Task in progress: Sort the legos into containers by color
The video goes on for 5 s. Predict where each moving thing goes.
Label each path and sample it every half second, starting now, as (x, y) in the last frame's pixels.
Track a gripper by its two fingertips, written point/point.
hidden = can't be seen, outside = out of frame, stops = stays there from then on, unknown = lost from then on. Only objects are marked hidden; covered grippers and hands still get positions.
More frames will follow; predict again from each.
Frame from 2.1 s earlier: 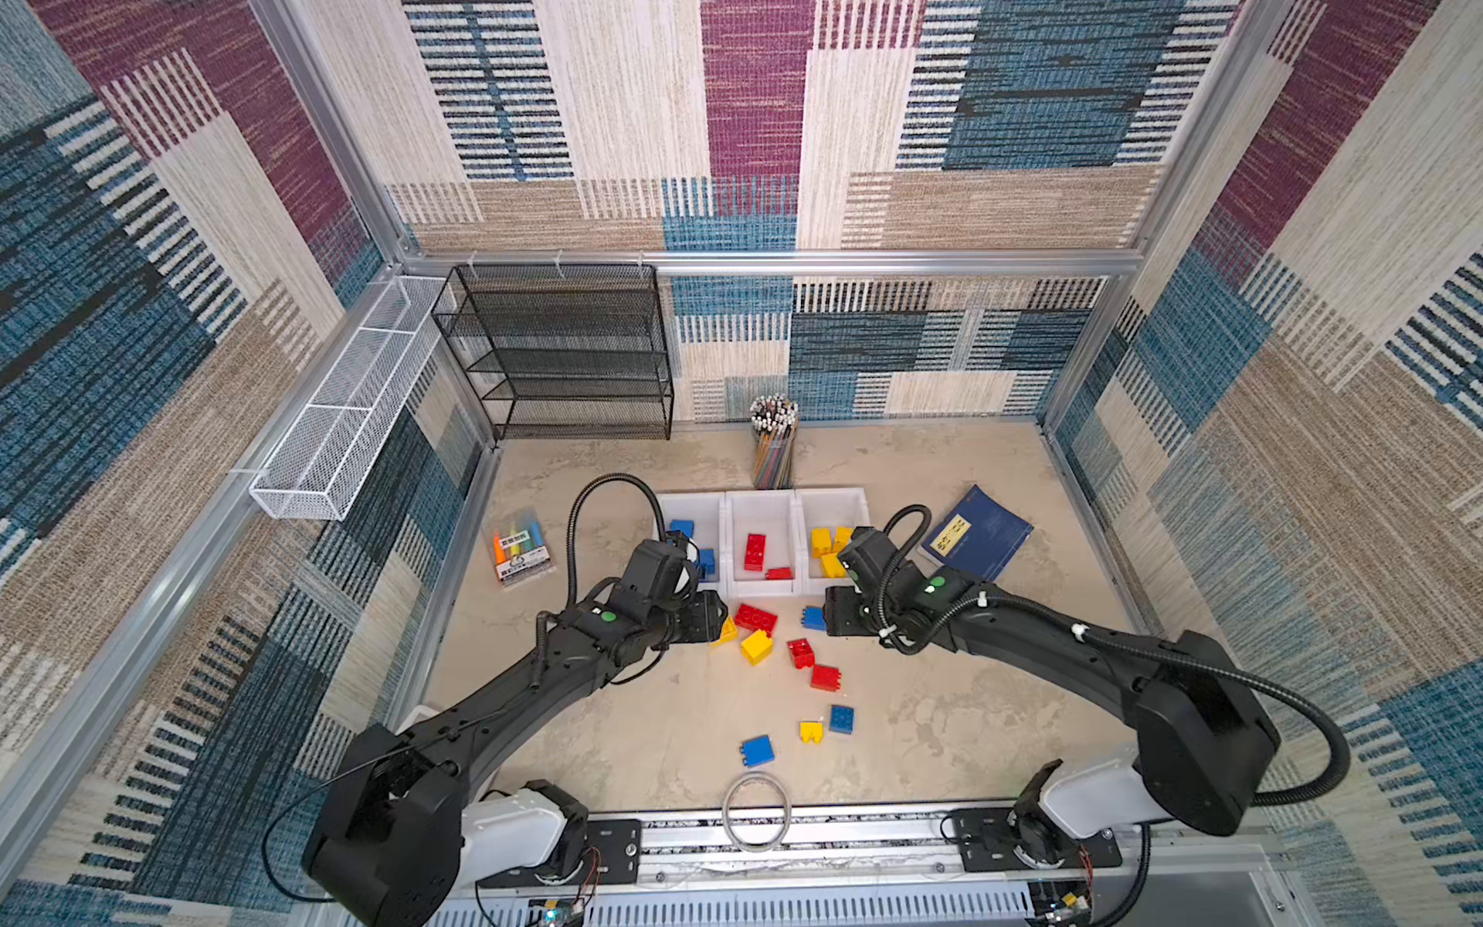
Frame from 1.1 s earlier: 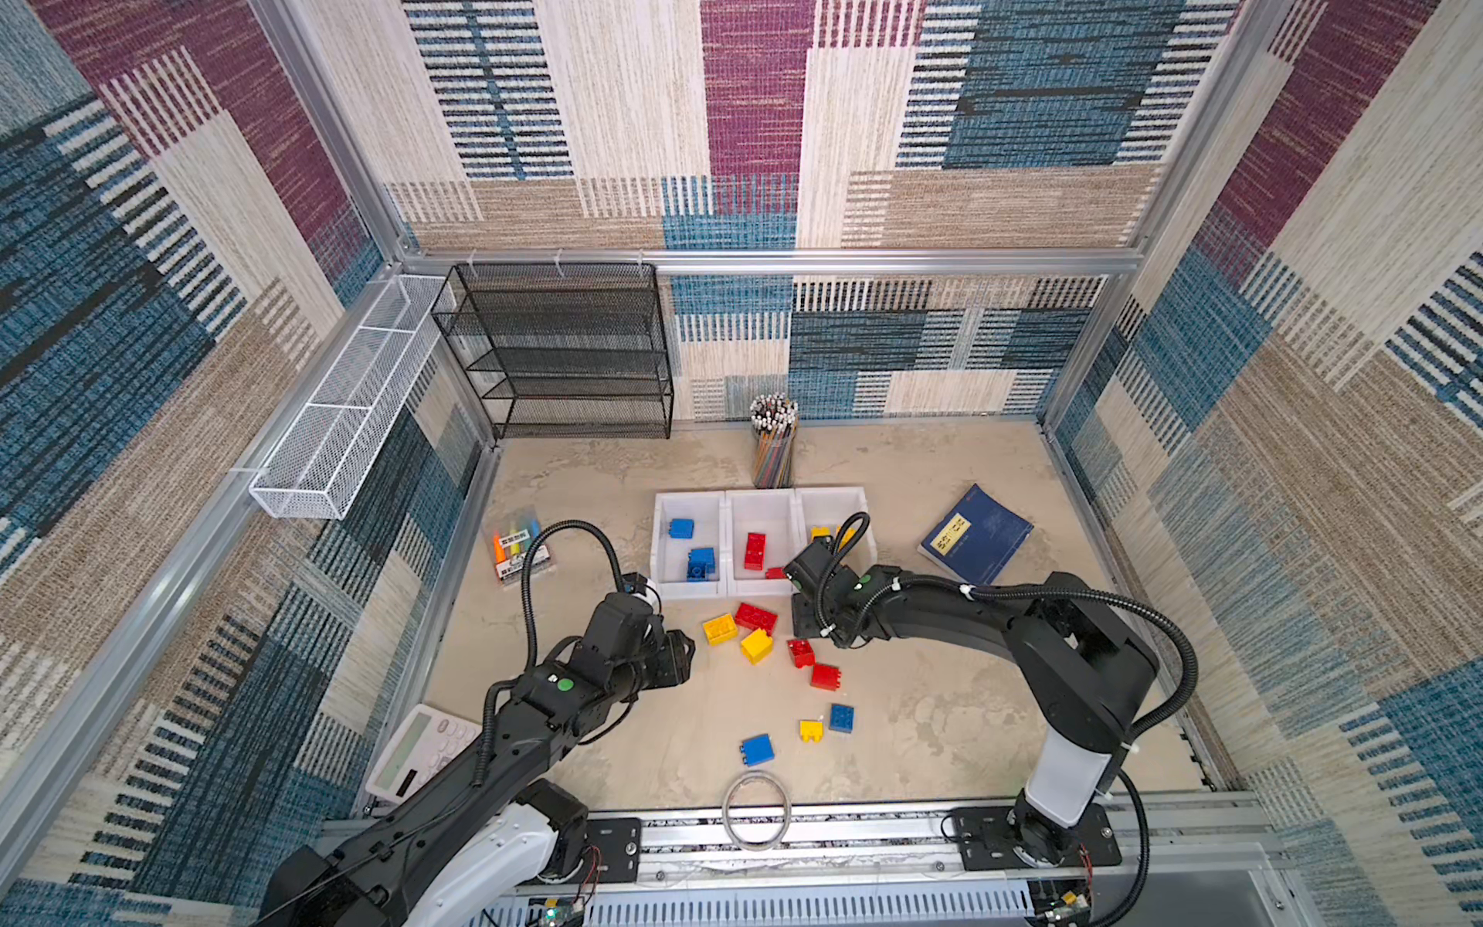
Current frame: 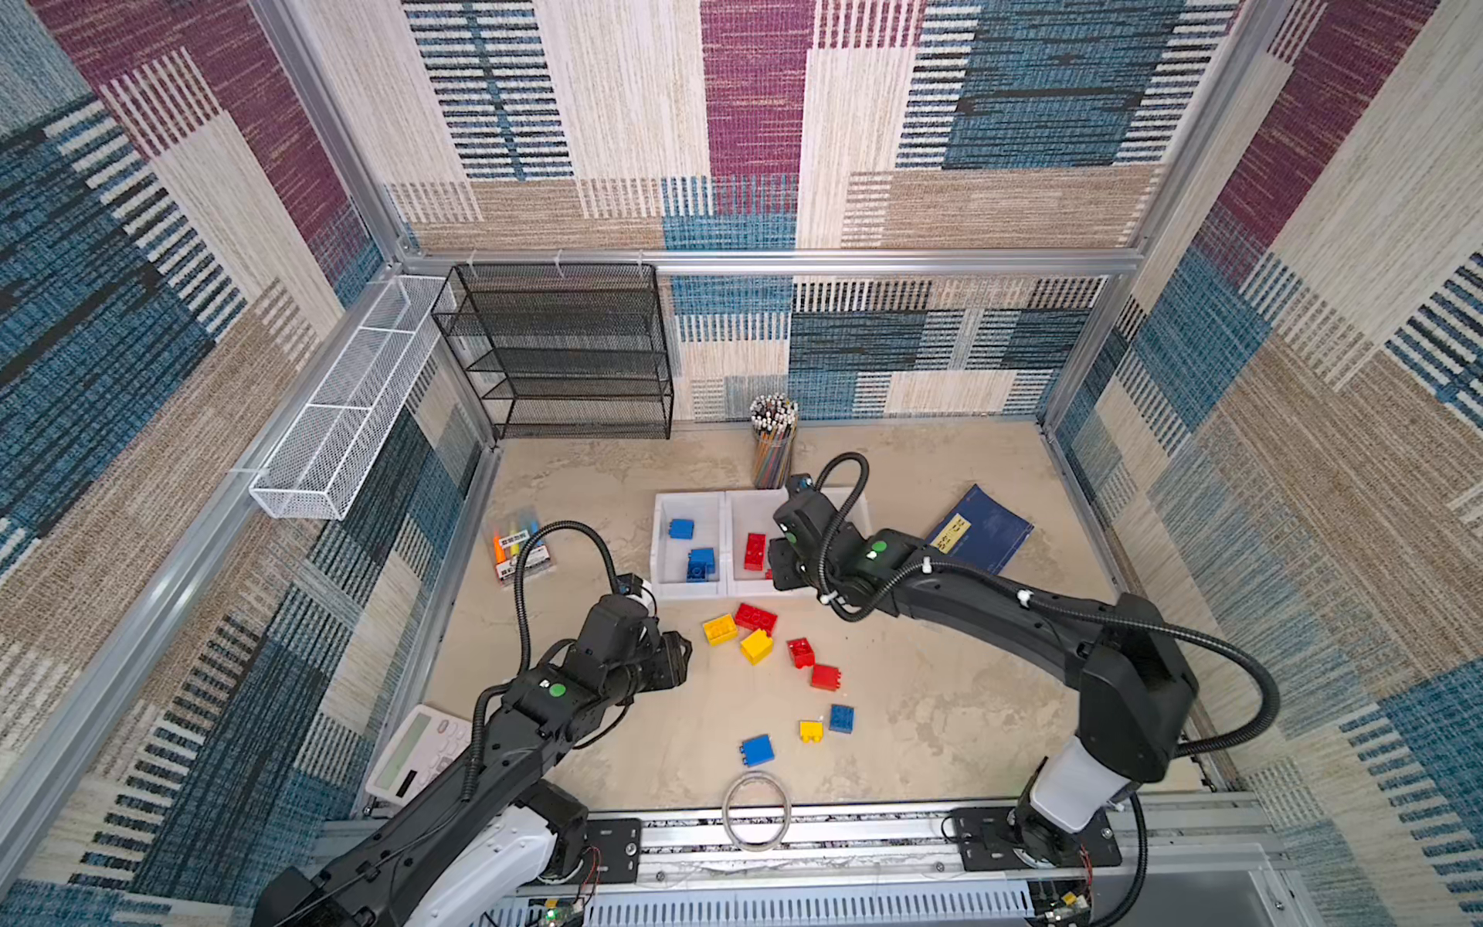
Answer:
robot's left gripper: (657, 652)/(689, 647) (643, 671)/(676, 664) (644, 677)/(677, 671) (666, 666)/(699, 661) (714, 626)/(745, 625) (739, 608)/(773, 615) (738, 612)/(773, 621) (743, 612)/(778, 623) (748, 617)/(785, 630) (753, 618)/(785, 631) (761, 555)/(794, 565)
robot's right gripper: (769, 556)/(796, 552) (686, 534)/(710, 526) (680, 535)/(718, 520) (747, 542)/(790, 531) (817, 576)/(863, 576) (831, 579)/(878, 582) (836, 586)/(884, 590) stops

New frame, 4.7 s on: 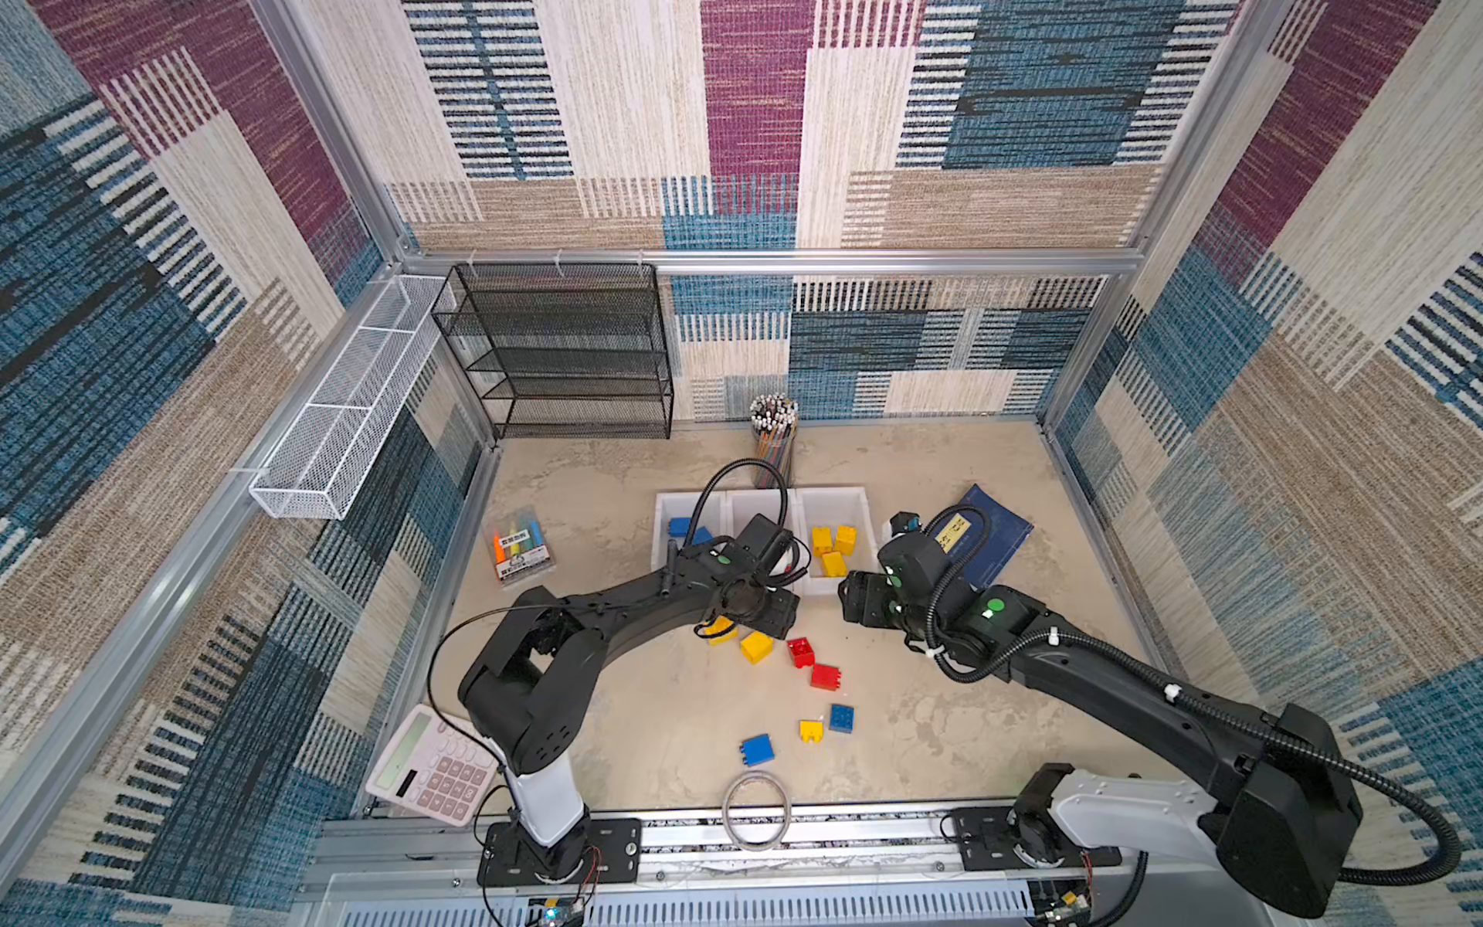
small red lego brick: (799, 651) (799, 651) hidden hidden hidden hidden hidden hidden hidden hidden (781, 559)
robot's left gripper: (759, 608)/(792, 621) (760, 542)/(793, 552) (756, 536)/(794, 548) (721, 558)/(760, 569) (672, 616)/(715, 620) (668, 629)/(710, 630) (668, 629)/(710, 630) (665, 633)/(708, 634) (663, 649)/(704, 648) (676, 646)/(717, 646) (700, 611)/(739, 616)
robot's right gripper: (840, 589)/(888, 594) (843, 587)/(891, 592) (848, 589)/(896, 594) (831, 613)/(877, 614) (794, 652)/(834, 642) (787, 660)/(817, 651) (789, 653)/(807, 648) (771, 580)/(789, 574) (754, 549)/(791, 538) (780, 568)/(822, 560) (806, 586)/(849, 583)

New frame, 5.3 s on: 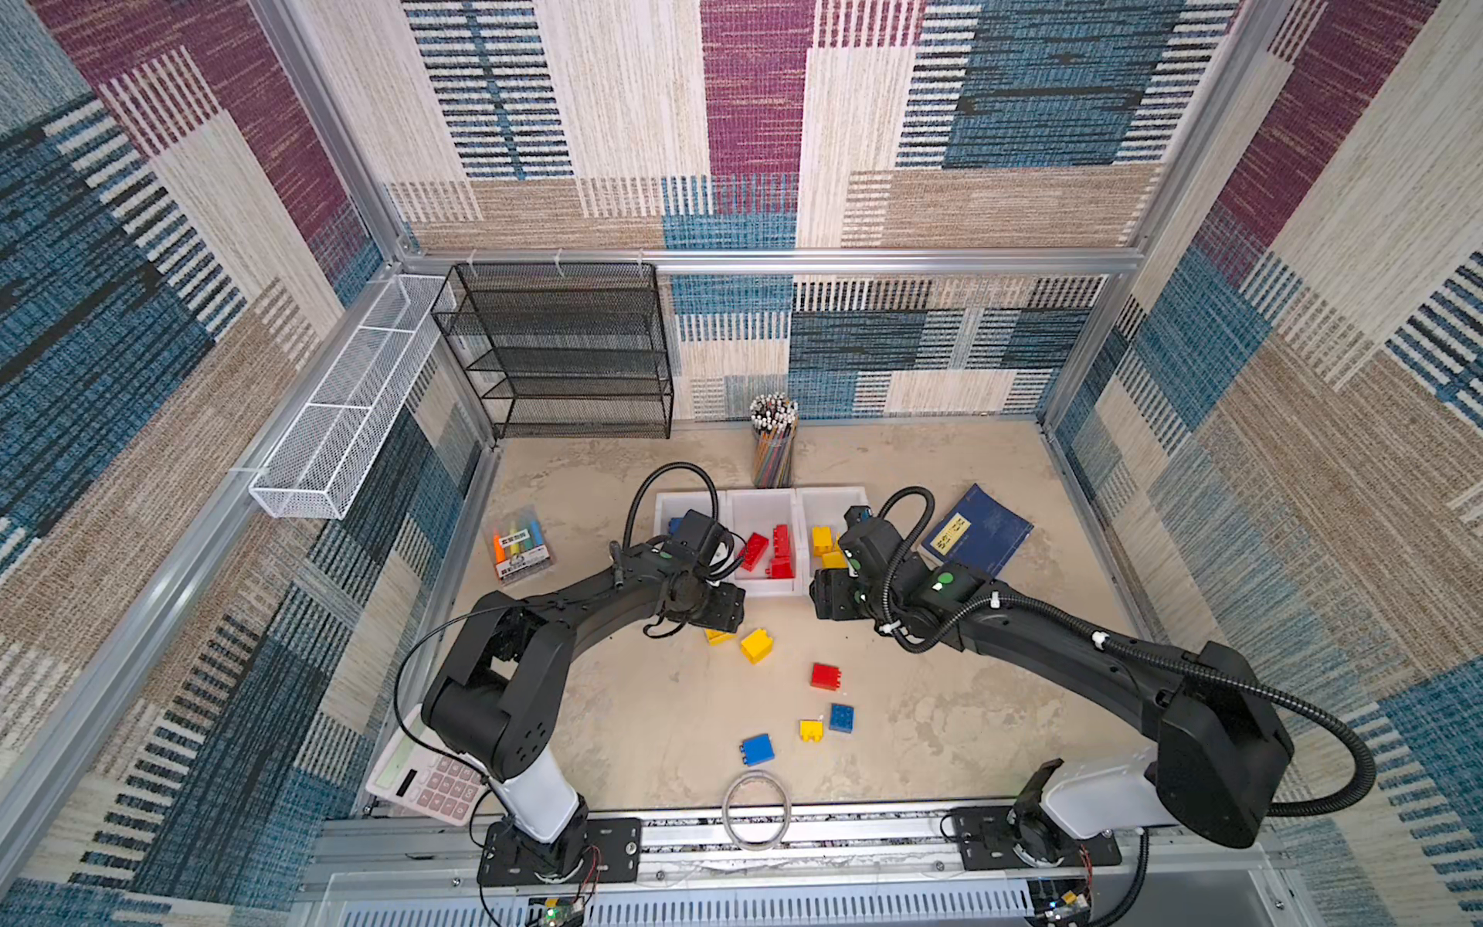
yellow lego brick: (721, 628) hidden hidden hidden (765, 582) (816, 533) hidden hidden hidden (834, 538) (834, 538)
robot's left gripper: (705, 612)/(742, 619) (709, 634)/(738, 640) (719, 636)/(737, 641) (725, 647)/(742, 654) (753, 596)/(770, 601) (800, 541)/(816, 546) (819, 532)/(835, 536) (820, 527)/(847, 535) (740, 563)/(769, 568) (676, 618)/(710, 620) (659, 636)/(694, 635)
robot's right gripper: (811, 591)/(855, 589) (810, 593)/(854, 591) (812, 595)/(855, 593) (814, 596)/(857, 594) (856, 552)/(901, 557) (880, 566)/(926, 572) (882, 572)/(928, 579) (884, 575)/(931, 583) (860, 582)/(905, 585) (797, 610)/(839, 604) (762, 630)/(805, 620)

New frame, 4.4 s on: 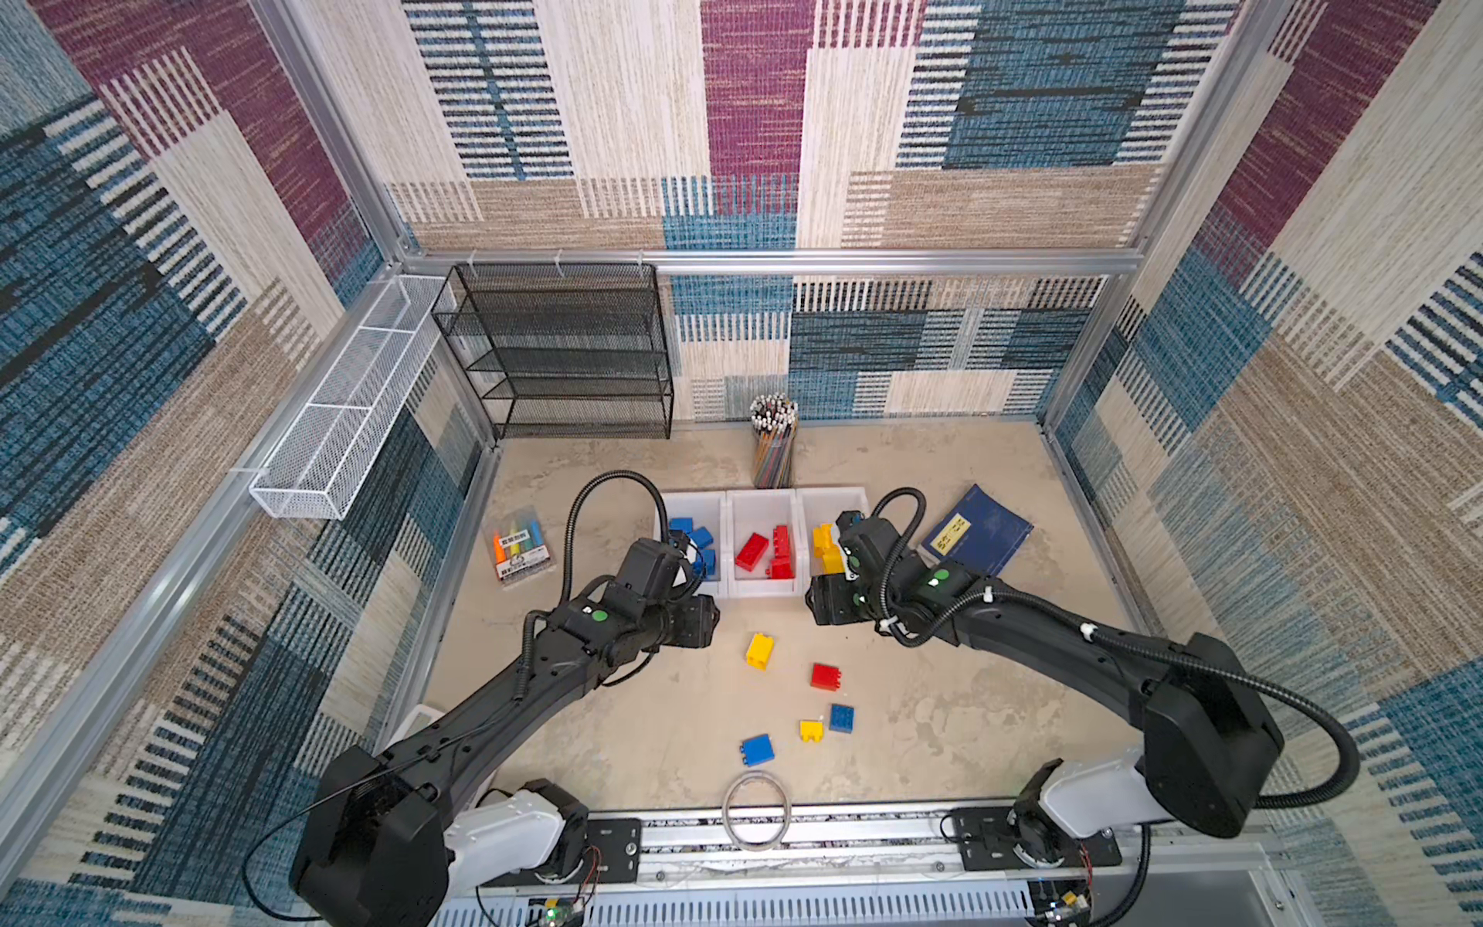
yellow lego brick: (760, 649) (760, 649) (760, 649) hidden hidden hidden hidden (843, 524) stops
robot's left gripper: (684, 613)/(717, 615) (661, 633)/(695, 633) (657, 644)/(691, 643) (655, 652)/(689, 650) (655, 658)/(689, 656) (657, 659)/(691, 657) (669, 663)/(702, 660) (675, 668)/(708, 665) (705, 668)/(739, 670) (779, 659)/(813, 669) (808, 668)/(845, 685)
robot's right gripper: (806, 600)/(849, 595) (770, 624)/(813, 615) (744, 644)/(787, 631) (765, 656)/(797, 647) (769, 652)/(788, 647) (806, 558)/(826, 556) (841, 499)/(859, 499) (826, 486)/(867, 485) (865, 517)/(910, 520) (917, 562)/(965, 574) (925, 578)/(973, 591)

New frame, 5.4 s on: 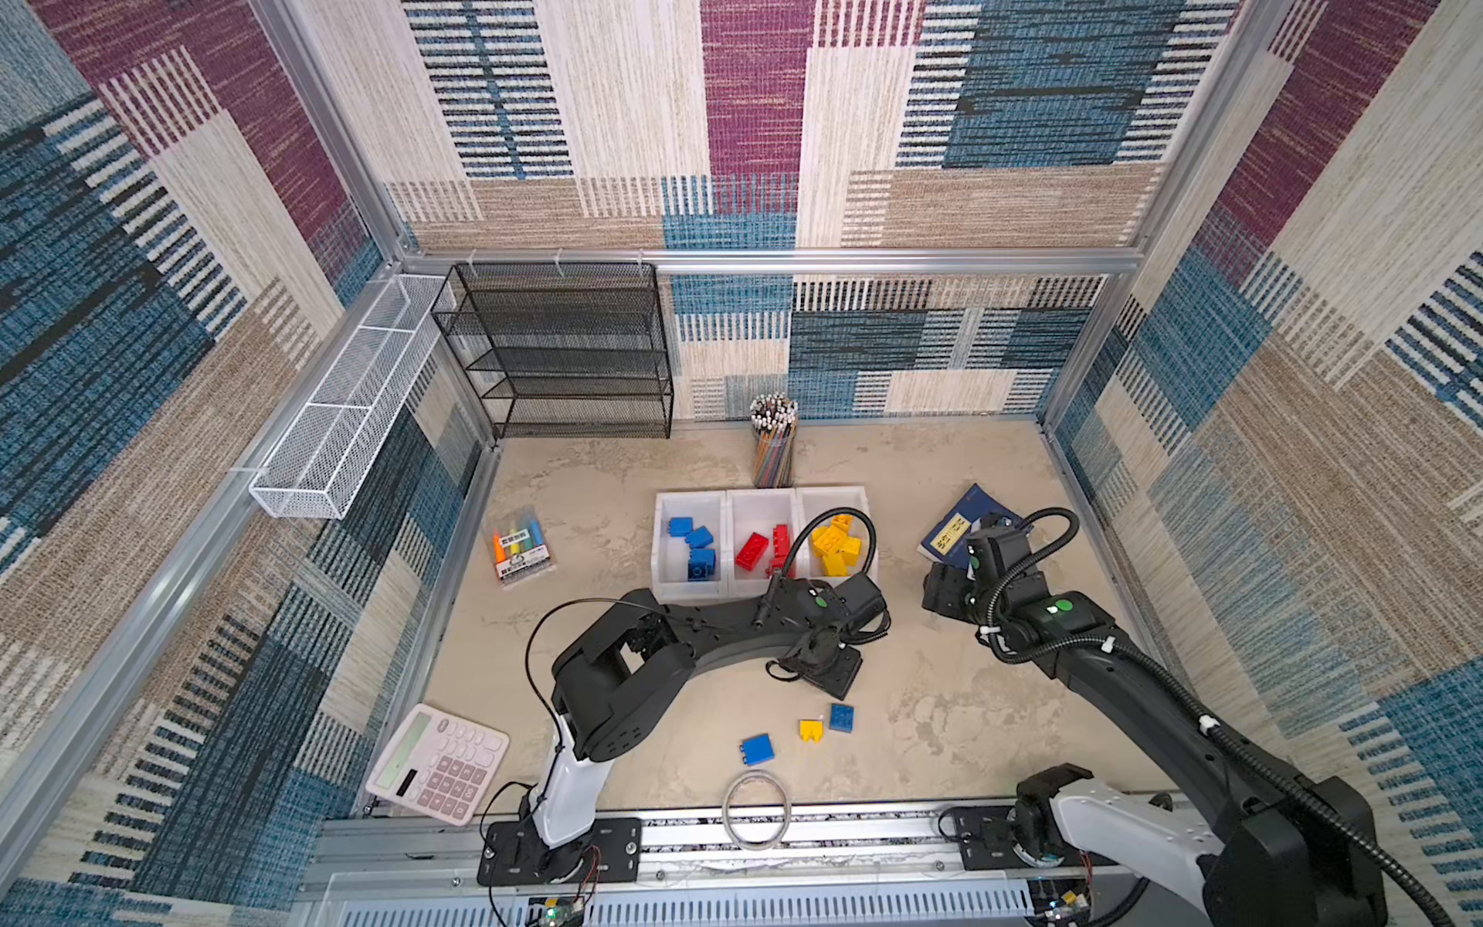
robot's left gripper: (809, 669)/(842, 687) (812, 671)/(835, 685) (770, 586)/(794, 594) (752, 534)/(777, 542) (737, 532)/(773, 543) (672, 587)/(710, 590) (656, 619)/(695, 619) (653, 627)/(692, 625) (649, 630)/(688, 628) (628, 656)/(668, 649) (621, 677)/(660, 666)
robot's right gripper: (926, 582)/(974, 595) (927, 583)/(975, 596) (927, 570)/(974, 584) (928, 577)/(976, 591) (924, 581)/(970, 594) (882, 619)/(924, 622) (837, 681)/(880, 679) (824, 713)/(865, 711) (830, 712)/(850, 711) (740, 560)/(759, 556) (690, 528)/(707, 522)

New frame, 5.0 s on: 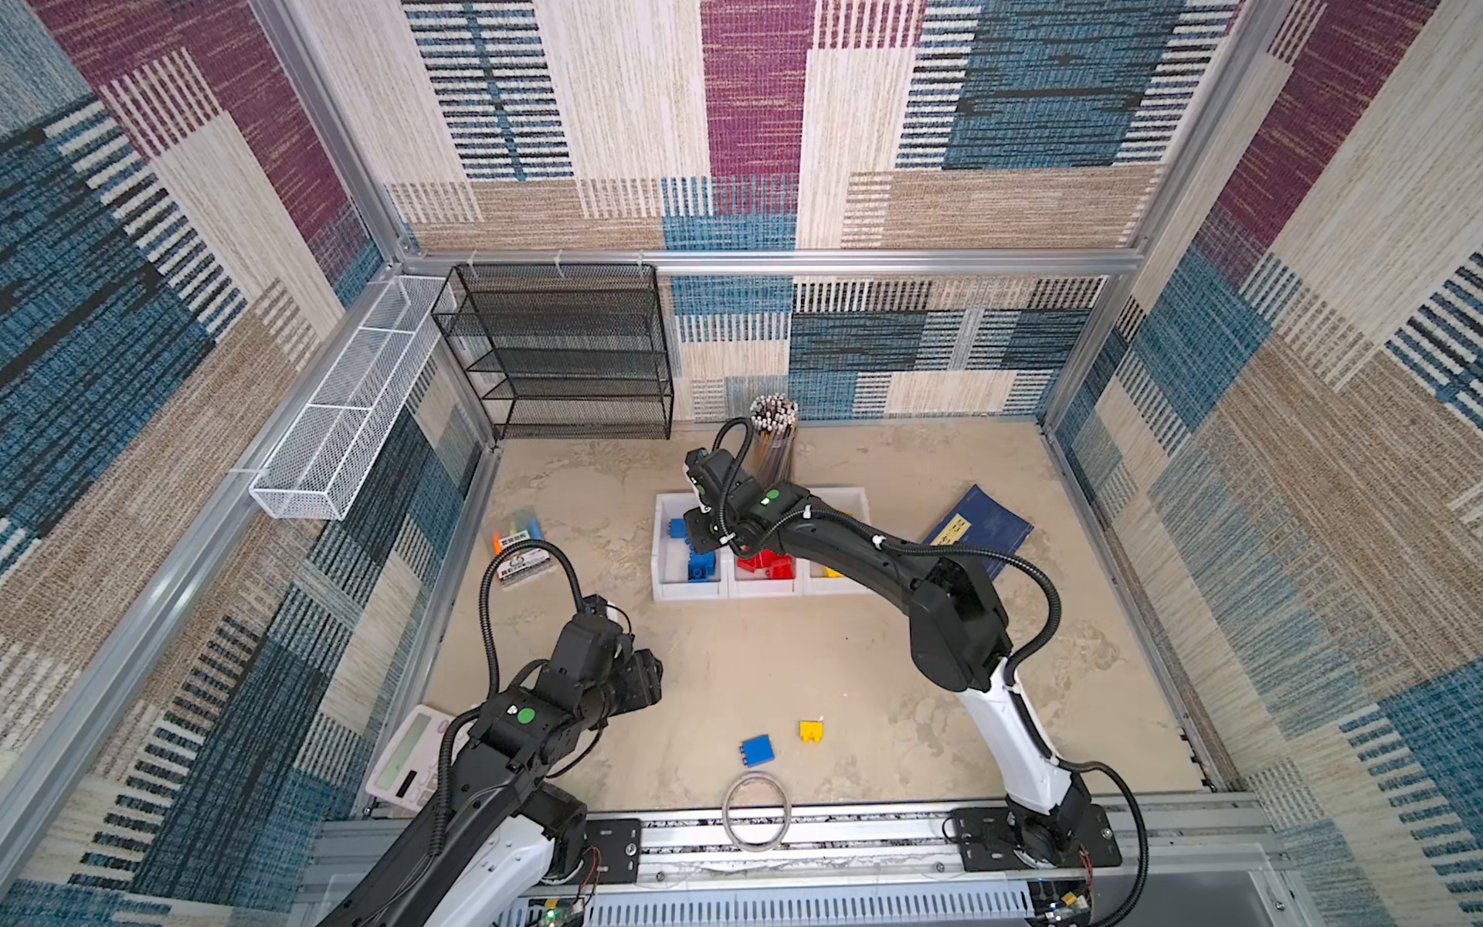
robot's left gripper: (621, 677)/(660, 666) (625, 679)/(664, 668) (655, 677)/(694, 672) (748, 690)/(785, 701) (797, 718)/(830, 732) (811, 727)/(842, 742) (812, 738)/(839, 754) (814, 740)/(834, 752) (823, 641)/(842, 651) (830, 514)/(848, 521) (813, 495)/(841, 505)
robot's right gripper: (691, 528)/(707, 522) (676, 529)/(712, 516) (725, 511)/(766, 501) (878, 533)/(923, 541) (897, 553)/(944, 564) (900, 561)/(947, 572) (904, 563)/(951, 573) (910, 560)/(957, 571) (936, 542)/(985, 556) stops

